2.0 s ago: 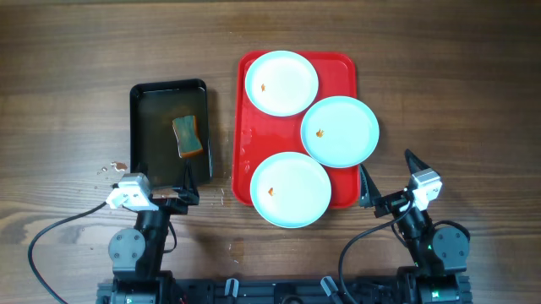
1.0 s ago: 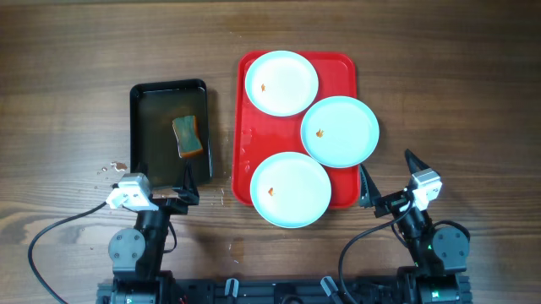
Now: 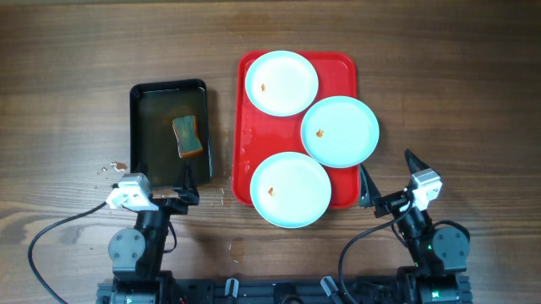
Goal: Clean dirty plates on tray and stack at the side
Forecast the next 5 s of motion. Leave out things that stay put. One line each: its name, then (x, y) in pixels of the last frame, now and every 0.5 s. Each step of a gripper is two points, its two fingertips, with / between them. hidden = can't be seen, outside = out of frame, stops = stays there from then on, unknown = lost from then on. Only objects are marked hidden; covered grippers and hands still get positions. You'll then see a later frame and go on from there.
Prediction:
green and orange sponge: (188, 136) (188, 136) (188, 136) (188, 136) (188, 136) (187, 137) (187, 138) (187, 139) (204, 136) (221, 132) (238, 128)
robot's left gripper: (146, 162)/(187, 160) (146, 162)/(187, 160) (146, 161)/(187, 160) (153, 150)/(193, 158) (142, 138)/(182, 124) (156, 135)/(192, 120) (179, 136)/(192, 132) (186, 138)/(186, 138) (185, 147)/(185, 147) (193, 111)/(193, 111) (241, 125)/(241, 125)
robot's right gripper: (362, 165)/(405, 151) (362, 165)/(405, 151) (362, 165)/(405, 151) (360, 168)/(397, 150) (361, 125)/(399, 120) (345, 123)/(377, 126) (350, 130)/(381, 134) (350, 130)/(381, 134) (351, 130)/(382, 134) (363, 134)/(385, 140) (321, 164)/(343, 165)

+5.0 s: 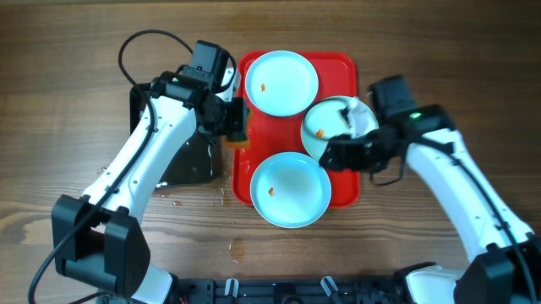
green and orange sponge: (238, 128) (235, 140) (236, 144) (258, 160) (275, 162) (279, 161) (264, 157) (258, 159) (260, 155) (261, 155) (238, 149)
light blue plate: (290, 190) (290, 190) (286, 187) (293, 170) (294, 167) (292, 164) (287, 164) (281, 165) (279, 163) (284, 165) (289, 168)
pale mint plate: (340, 132) (340, 132) (340, 132) (347, 117) stops
robot's left gripper: (241, 125)/(241, 125) (237, 136)/(237, 136) (239, 140)/(239, 140) (259, 158)/(259, 158) (285, 160)/(285, 160) (276, 161)/(276, 161) (258, 155)/(258, 155) (249, 155)/(249, 155) (256, 153)/(256, 153) (258, 154)/(258, 154) (246, 142)/(246, 142)
robot's right gripper: (321, 164)/(343, 165) (322, 187)/(332, 188) (322, 185)/(322, 185) (330, 173)/(330, 173) (329, 168)/(329, 168) (327, 169)/(327, 169) (325, 171)/(326, 171) (317, 174)/(326, 175) (312, 171)/(321, 170) (321, 170)/(321, 170) (325, 169)/(325, 170)

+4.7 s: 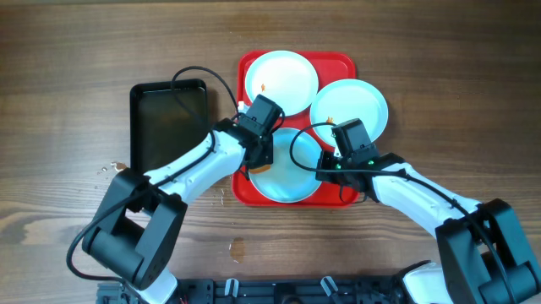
green and orange sponge: (261, 155) (222, 145) (183, 134) (177, 142) (178, 152) stops
light blue plate: (286, 165) (291, 170) (296, 175) (302, 156) (303, 138) (304, 137) (304, 136) (315, 131) (342, 122) (370, 113) (396, 116)
light blue plate: (281, 83) (279, 87) (277, 92) stops
robot's left gripper: (255, 152)/(255, 152) (233, 127)/(233, 127) (178, 127)/(178, 127) (167, 142)/(185, 137) (163, 133)/(189, 125) (163, 132)/(189, 124) (163, 132)/(189, 124) (163, 132)/(189, 124) (164, 132)/(191, 123) (168, 132)/(194, 123) (169, 132)/(195, 123)
robot's right gripper: (323, 169)/(323, 169) (325, 169)/(325, 169) (335, 173)/(335, 173) (349, 148)/(349, 148) (342, 139)/(342, 139) (338, 136)/(338, 136) (338, 135)/(339, 135) (333, 137)/(333, 137) (327, 141)/(327, 141) (417, 124)/(417, 124) (468, 136)/(471, 141)

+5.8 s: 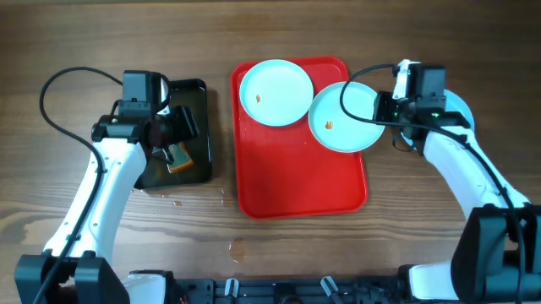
green and orange sponge: (178, 152) (178, 152) (178, 152) (178, 152) (178, 152) (179, 153) (179, 155) (181, 156) (204, 146) (259, 140) (300, 161)
pale mint plate: (347, 117) (345, 125) (321, 152) (312, 164) (309, 168) (305, 165) stops
robot's left gripper: (169, 132)/(195, 123) (170, 132)/(195, 123) (170, 132)/(196, 123) (170, 136)/(196, 127) (169, 137)/(196, 128) (176, 157)/(194, 151) (179, 161)/(189, 158) (172, 153)/(189, 148) (192, 147)/(192, 147) (282, 140)/(282, 140) (303, 163)/(303, 163)
robot's right gripper: (377, 103)/(395, 104) (382, 125)/(382, 125) (360, 155)/(360, 155) (339, 150)/(349, 150) (342, 164)/(343, 164) stops

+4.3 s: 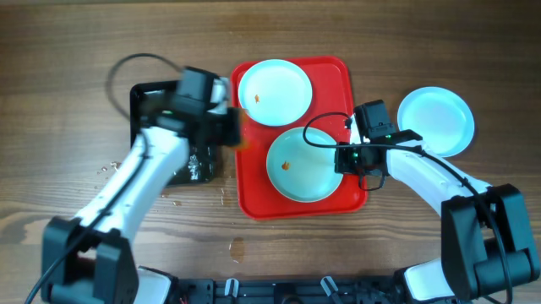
green and orange sponge: (237, 129) (292, 156) (288, 159) (255, 152) (199, 139) (170, 135) (176, 144) stops
pale mint plate: (305, 165) (305, 165) (302, 166) (302, 166) (307, 166) (312, 151) (317, 137) (318, 135) (317, 134) (341, 130) (381, 124)
robot's left gripper: (243, 129)/(243, 129) (308, 162)/(308, 162) (283, 158)/(283, 158) (262, 147)/(262, 147) (197, 123)/(198, 123) (171, 138)/(172, 137) (169, 136)/(178, 133) stops
robot's right gripper: (340, 164)/(341, 164) (340, 164)/(340, 164) (340, 165)/(341, 165) (335, 168)/(336, 168) (336, 167)/(336, 167) (351, 140)/(352, 140) (348, 129)/(348, 129) (342, 132)/(342, 132) (343, 129)/(343, 129) (342, 131)/(343, 131) (417, 125)/(418, 125)

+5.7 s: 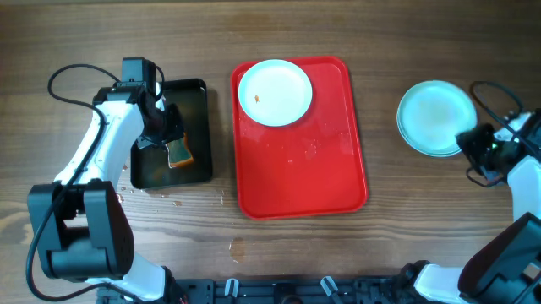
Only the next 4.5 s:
green and orange sponge: (178, 147) (178, 147) (178, 147) (178, 147) (178, 147) (178, 147) (178, 147) (178, 149) (178, 153) (181, 158)
light blue plate: (275, 93) (275, 93) (275, 93) (283, 122) (293, 144) (291, 148) (294, 147) (295, 150) stops
robot's left gripper: (170, 138)/(181, 133) (171, 138)/(184, 133) (165, 139)/(182, 133) (165, 140)/(182, 134) (164, 140)/(182, 133) (164, 138)/(182, 132) (172, 156)/(189, 149) (180, 161)/(180, 161) (165, 147)/(182, 141) (183, 155)/(183, 155)
robot's right gripper: (456, 135)/(466, 148) (318, 109)/(337, 104) (302, 96)/(321, 90) (322, 126)/(322, 126) (322, 144)/(333, 144) (327, 140)/(327, 140) (331, 149)/(331, 149) stops

